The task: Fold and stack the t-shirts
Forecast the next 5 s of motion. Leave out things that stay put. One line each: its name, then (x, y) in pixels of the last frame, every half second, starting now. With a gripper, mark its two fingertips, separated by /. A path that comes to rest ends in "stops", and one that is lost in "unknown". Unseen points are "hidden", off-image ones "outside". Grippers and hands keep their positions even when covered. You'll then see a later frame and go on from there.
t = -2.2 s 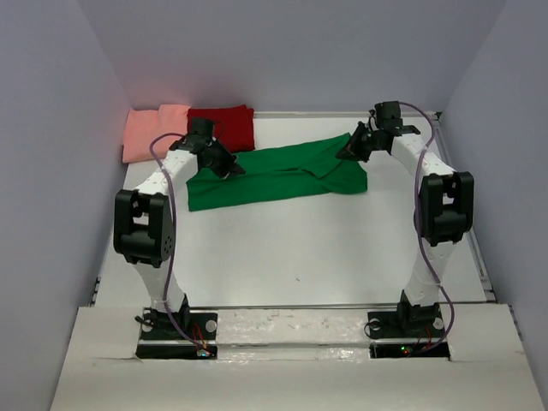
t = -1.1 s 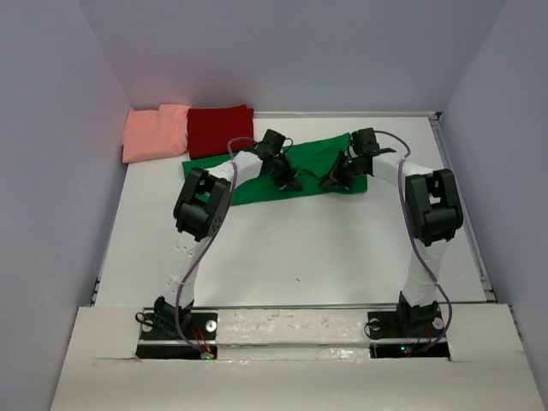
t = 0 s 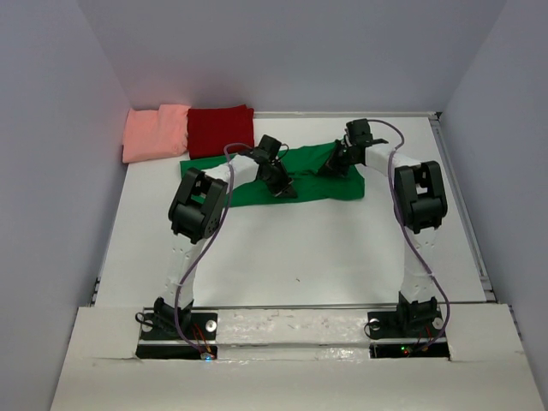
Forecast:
robot's left gripper: (296, 197)/(296, 197) (294, 204)/(294, 204) (295, 209)/(295, 209) stops
robot's right gripper: (318, 173)/(318, 173) (309, 153)/(309, 153) (306, 133)/(313, 139) (320, 158)/(330, 163) (317, 178)/(326, 182) (313, 179)/(321, 183) (309, 172)/(316, 175) (310, 171)/(310, 171) (301, 158)/(313, 164) (313, 162)/(325, 168) (328, 161)/(328, 161)

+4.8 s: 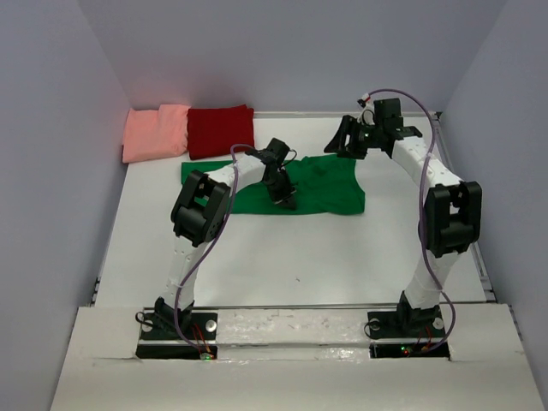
robot's left gripper: (296, 208)/(296, 208) (295, 207)/(295, 207) (293, 185)/(303, 182) (284, 179)/(296, 179) (284, 176)/(296, 177) (275, 171)/(285, 171) (282, 167)/(291, 167) (299, 167)/(307, 167) (302, 171)/(309, 172) (306, 171)/(311, 172) (312, 171)/(312, 171)
robot's right gripper: (325, 151)/(336, 155) (324, 186)/(324, 186) (329, 194)/(329, 194) (330, 195)/(330, 195) stops

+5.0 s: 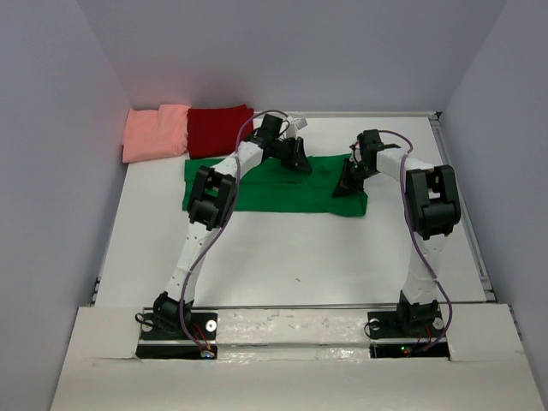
robot's left gripper: (312, 171)/(312, 171) (309, 173)/(310, 173) (307, 172)/(314, 172) (304, 167)/(311, 167) (301, 165)/(308, 165) (305, 169)/(312, 169) (307, 173)/(312, 173) (310, 174)/(311, 174) (307, 170)/(308, 170) (304, 167)/(306, 167) (290, 153)/(296, 153)

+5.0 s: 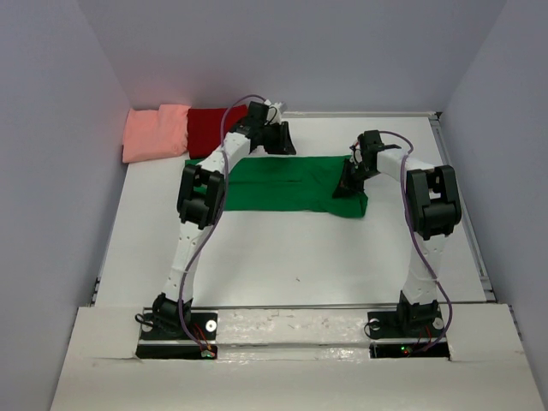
green t-shirt: (276, 184) (276, 184) (276, 184) (276, 184) (276, 184) (276, 184) (275, 183) (273, 193) (268, 198) stops
robot's left gripper: (290, 153)/(296, 153) (276, 145)/(284, 145) (247, 180)/(247, 180) (235, 189)/(235, 189) (221, 190)/(221, 190) (213, 200)/(213, 200) (213, 205)/(213, 205) (239, 240)/(239, 240) (265, 270)/(265, 270) (269, 234)/(269, 234) (217, 229)/(217, 229)
robot's right gripper: (335, 197)/(335, 197) (329, 179)/(335, 181) (338, 190)/(338, 190) (342, 202)/(342, 202) (350, 207)/(350, 207) (355, 206)/(355, 206) (355, 197)/(355, 197) (349, 175)/(349, 175) (337, 158)/(337, 158) (330, 153)/(330, 153) (330, 153)/(330, 153)

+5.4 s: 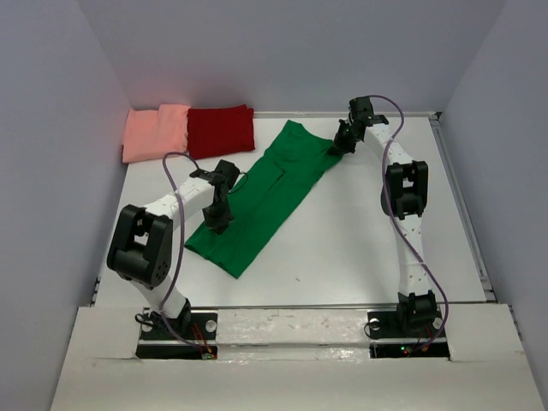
green t-shirt: (265, 199) (265, 199) (265, 199) (277, 211) (294, 221) stops
robot's left gripper: (220, 232)/(220, 232) (222, 235)/(222, 235) (225, 240)/(225, 240) (250, 262)/(250, 262) (289, 278)/(289, 278) (288, 242)/(288, 242) (244, 234)/(251, 232) (259, 280)/(268, 278) (269, 296)/(278, 294) (257, 308)/(266, 305) (261, 306)/(272, 302)
robot's right gripper: (329, 153)/(329, 153) (330, 153)/(330, 153) (329, 151)/(329, 151) (320, 147)/(320, 147) (314, 139)/(314, 139) (319, 115)/(325, 121) (341, 158)/(353, 168) (341, 238)/(356, 251) (338, 286)/(355, 298) (336, 296)/(353, 308) (328, 289)/(343, 299)

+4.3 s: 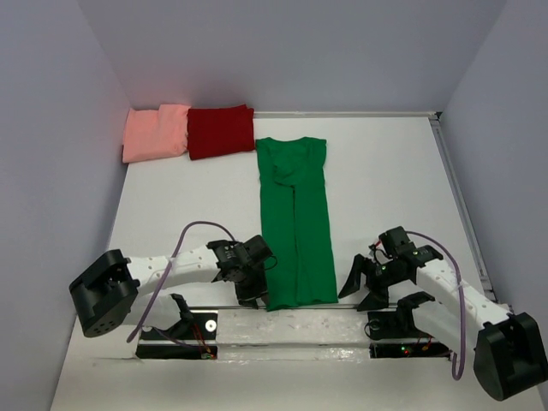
green t-shirt: (296, 223) (296, 223) (296, 223) (296, 223) (296, 223) (296, 222) (296, 220) (296, 218) (295, 214) (293, 207) (292, 204)
robot's left gripper: (259, 306)/(268, 304) (258, 307)/(268, 303) (266, 307)/(277, 303) (269, 307)/(280, 303) (271, 307)/(275, 305) (279, 307)/(279, 307) (272, 307)/(272, 307) (274, 296)/(274, 296) (272, 278)/(272, 278) (262, 269)/(262, 269) (262, 253)/(262, 253)
robot's right gripper: (339, 297)/(356, 309) (330, 292)/(347, 302) (327, 291)/(337, 298) (332, 300)/(332, 300) (331, 299)/(331, 299) (331, 297)/(331, 297) (328, 285)/(328, 285) (332, 286)/(332, 286) (329, 275)/(329, 275) (326, 267)/(326, 267) (322, 257)/(322, 257)

